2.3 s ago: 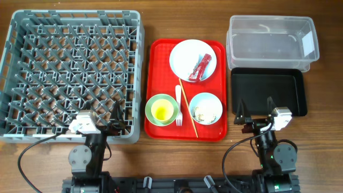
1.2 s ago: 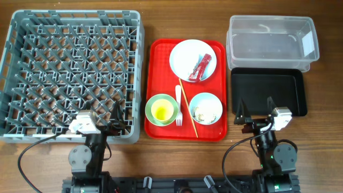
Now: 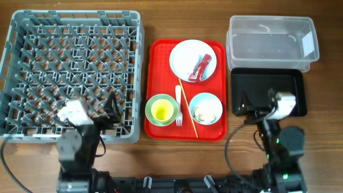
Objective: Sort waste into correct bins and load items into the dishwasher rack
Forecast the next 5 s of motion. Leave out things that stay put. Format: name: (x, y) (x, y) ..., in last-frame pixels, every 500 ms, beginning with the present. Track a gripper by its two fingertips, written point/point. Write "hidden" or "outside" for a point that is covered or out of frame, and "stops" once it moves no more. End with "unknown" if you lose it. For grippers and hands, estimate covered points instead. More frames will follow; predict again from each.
crumpled white napkin: (191, 62) (191, 62) (191, 62) (191, 62) (191, 62) hidden hidden hidden (245, 53) stops
red wrapper: (200, 68) (200, 68) (200, 68) (200, 68) (201, 67) (201, 67) (201, 67) (201, 67) (201, 68) (220, 49) (237, 39)
robot's left gripper: (85, 97)/(113, 93) (96, 73)/(122, 71) (98, 79)/(124, 76) (84, 89)/(112, 80) stops
robot's right gripper: (241, 89)/(268, 89) (229, 62)/(256, 61) (225, 65)/(250, 64) (209, 54)/(236, 47) (184, 47)/(207, 45) (190, 67)/(194, 67) (233, 33)/(234, 33) (209, 46)/(226, 50) (199, 69)/(204, 70) (204, 68)/(204, 68) (249, 38)/(270, 47)

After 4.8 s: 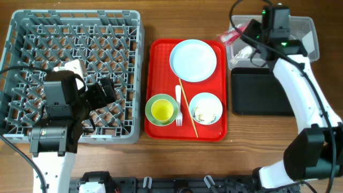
red wrapper: (234, 34) (242, 45) stops
light blue bowl: (206, 108) (206, 108) (207, 109) (217, 103) (248, 76) (250, 80) (259, 73) (254, 79) (249, 80) (205, 57) (192, 60)
rice and food scraps: (205, 113) (205, 113) (207, 114) (216, 107) (249, 82) (258, 98) stops
robot's right gripper: (248, 29)/(264, 37) (216, 82)/(234, 84) (191, 104)/(194, 105) (194, 99)/(194, 99) (240, 67)/(240, 67) (256, 70)/(255, 70) (271, 62)/(271, 62) (260, 71)/(260, 71) (242, 76)/(242, 76) (186, 63)/(186, 63) (180, 81)/(189, 79)

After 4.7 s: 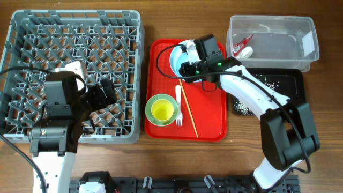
yellow cup: (162, 110) (162, 110) (168, 82) (175, 54) (174, 57) (173, 57) (173, 56) (170, 53) (152, 60) (123, 77) (108, 91)
robot's left gripper: (84, 93)/(112, 84) (84, 93)/(112, 84) (89, 91)/(116, 83) (146, 51)/(152, 57) (170, 57)/(170, 64) (170, 59)/(170, 65) (165, 58)/(165, 63) (165, 59)/(165, 63) (148, 60)/(150, 59) (87, 92)/(98, 85) (81, 109)/(92, 101)
robot's right gripper: (180, 71)/(186, 70) (171, 105)/(181, 102) (181, 78)/(181, 78) (186, 56)/(186, 56) (184, 60)/(184, 60) (184, 58)/(184, 58) (183, 58)/(183, 58) (183, 57)/(184, 59) (186, 48)/(193, 52) (217, 65)/(231, 68) (224, 69)/(238, 72)

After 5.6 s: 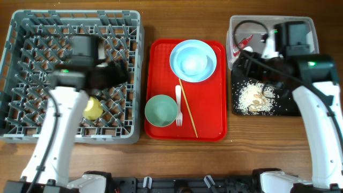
green bowl: (162, 110) (162, 110) (147, 68) (125, 65) (106, 58) (96, 53) (94, 62) (89, 73) (86, 75) stops
robot's left gripper: (99, 83)/(125, 73) (175, 110)/(186, 113) (164, 68)/(164, 68) (118, 54)/(118, 54) (110, 51)/(110, 51) (91, 45)/(91, 45) (91, 53)/(91, 50) (69, 75)/(68, 57) (105, 57)/(126, 51) (192, 48)/(215, 58) (191, 71)/(198, 74)
robot's right gripper: (233, 66)/(260, 75) (243, 67)/(269, 79) (243, 68)/(269, 80) (243, 68)/(269, 80) (243, 68)/(269, 80) (243, 68)/(269, 80) (243, 68)/(269, 80) (243, 68)/(269, 80) (247, 72)/(274, 84) (267, 75)/(293, 92) (267, 76)/(294, 92)

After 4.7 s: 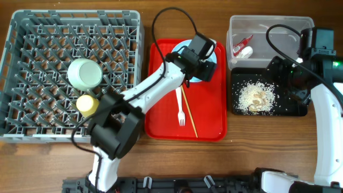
light blue bowl: (192, 61) (186, 60) (174, 58) (117, 28) (114, 40) (105, 54) stops
white plastic fork: (180, 106) (178, 106) (176, 106) (176, 106) (176, 106) (176, 106) (176, 106) (176, 106) (175, 107) (174, 108) (167, 98)
light blue plate: (193, 61) (187, 62) (182, 65) stops
robot's left gripper: (195, 63)/(211, 70) (191, 75)/(193, 75) (187, 61)/(187, 61) (121, 25)/(121, 25) (109, 34)/(109, 34) (71, 47)/(69, 33) (112, 66)/(132, 54) (157, 104)/(184, 99) (163, 120)/(186, 115) (172, 118)/(176, 117) (175, 119)/(175, 118)

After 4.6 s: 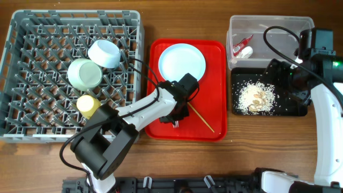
white plastic fork: (174, 108) (166, 96) (157, 86) (142, 81) (132, 78) stops
wooden chopstick: (193, 108) (193, 108) (193, 108) (193, 108) (193, 108) (191, 109) (171, 107) (154, 89) (132, 76) (126, 72) (126, 72)
light blue plate: (182, 65) (182, 65) (182, 65) (182, 65) (182, 65) (182, 65) (184, 67) (184, 67) (184, 67) (181, 68) (174, 73)
robot's left gripper: (172, 118)/(176, 118) (175, 119)/(175, 119) (162, 93)/(162, 93) (123, 76)/(133, 75) (156, 86)/(176, 83) (179, 115)/(195, 112) (170, 111)/(170, 111) (138, 64)/(138, 64) (125, 65)/(147, 65) (185, 79)/(204, 89) (188, 89)/(188, 89)

